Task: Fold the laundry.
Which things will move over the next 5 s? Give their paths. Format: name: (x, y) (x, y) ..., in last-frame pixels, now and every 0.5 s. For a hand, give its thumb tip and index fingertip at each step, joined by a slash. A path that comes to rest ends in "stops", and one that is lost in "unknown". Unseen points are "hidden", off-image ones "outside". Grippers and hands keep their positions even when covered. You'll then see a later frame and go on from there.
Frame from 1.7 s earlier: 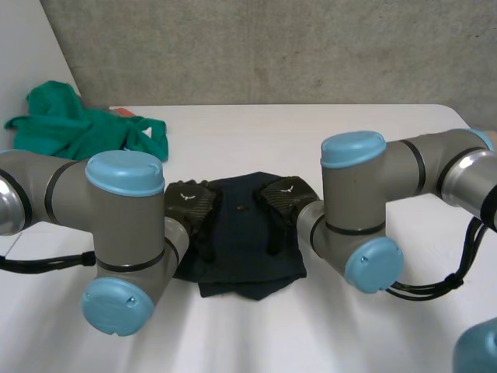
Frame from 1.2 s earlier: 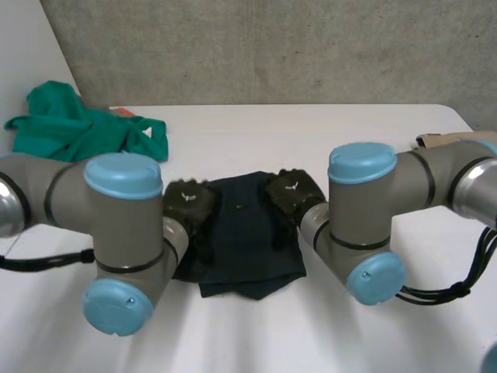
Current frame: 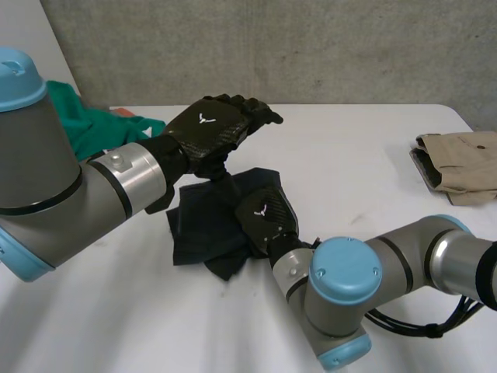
dark navy folded garment: (228, 221) (335, 179) (441, 137) (462, 150) stops
green towel: (84, 132) (84, 132) (84, 132) (84, 132) (84, 132) (84, 132) (84, 130) (133, 134) (217, 164) (243, 209) (266, 229)
left robot hand: (235, 201)/(281, 120) (243, 189)/(290, 103) (251, 176)/(299, 87) (258, 180)/(307, 89) (230, 156)/(271, 63) (96, 98)/(96, 25) (73, 145)/(81, 106) (141, 134)/(150, 98) (228, 148)/(244, 100) (205, 208)/(222, 156) (186, 256)/(204, 200)
right robot hand: (258, 253)/(236, 211) outside outside outside outside (410, 130)/(409, 45) (354, 249)/(322, 182) (369, 239)/(342, 171) (373, 237)/(349, 166) (337, 270)/(306, 197) (308, 295)/(272, 222)

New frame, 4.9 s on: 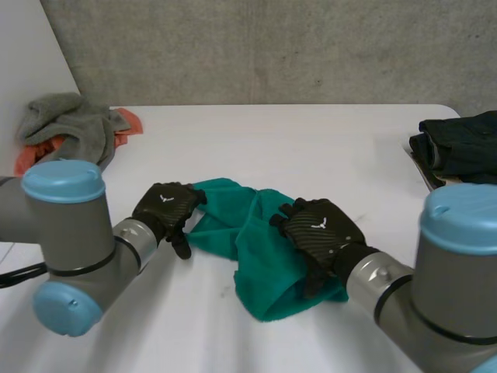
green towel: (265, 245) (269, 167) (273, 89) (277, 43) (285, 122) (291, 184) (287, 179) (284, 175) (278, 172) (261, 175) (259, 200)
left robot hand: (186, 256)/(204, 200) outside outside outside outside (143, 169)/(154, 133) (132, 150)/(142, 117) (122, 130)/(131, 102) (113, 124)/(121, 99) (108, 170)/(116, 145) (105, 216)/(118, 188)
right robot hand: (308, 295)/(272, 222) outside outside outside outside (381, 208)/(356, 153) (396, 178)/(373, 132) (411, 148)/(391, 111) (418, 134)/(400, 104) (394, 180)/(375, 150) (395, 218)/(375, 190)

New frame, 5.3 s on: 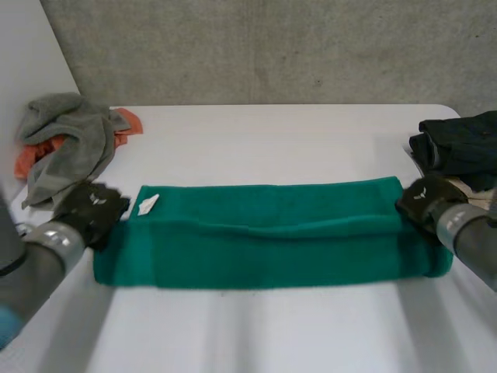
green towel: (273, 235) (268, 43) (255, 134) (255, 171) (266, 178) (276, 233) (279, 209) (281, 216) (284, 217) (291, 218) (291, 218)
left robot hand: (105, 244)/(126, 211) outside (106, 167)/(111, 144) (97, 168)/(103, 144) (75, 181)/(84, 154) (90, 258)/(112, 220) (144, 175)/(152, 149) (148, 191)/(160, 135) (154, 212)/(166, 141) stops
right robot hand: (419, 232)/(398, 207) outside (386, 208)/(374, 173) (398, 211)/(387, 181) (436, 229)/(419, 202) (463, 250)/(434, 217) (413, 189)/(400, 158) (419, 217)/(400, 155) (445, 260)/(428, 209) (484, 252)/(465, 209) (464, 251)/(448, 214)

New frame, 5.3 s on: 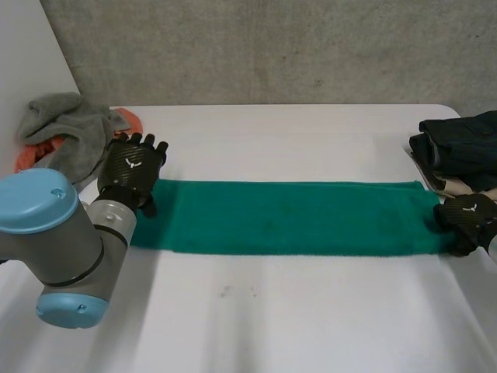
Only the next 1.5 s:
green towel: (291, 218) (303, 218) (240, 211) (231, 223)
left robot hand: (151, 215)/(164, 144) (138, 205)/(147, 131) (99, 179)/(101, 98) (136, 181)/(145, 101)
right robot hand: (453, 251)/(437, 218) (442, 215)/(426, 188) (229, 207)/(187, 159) (248, 213)/(212, 144)

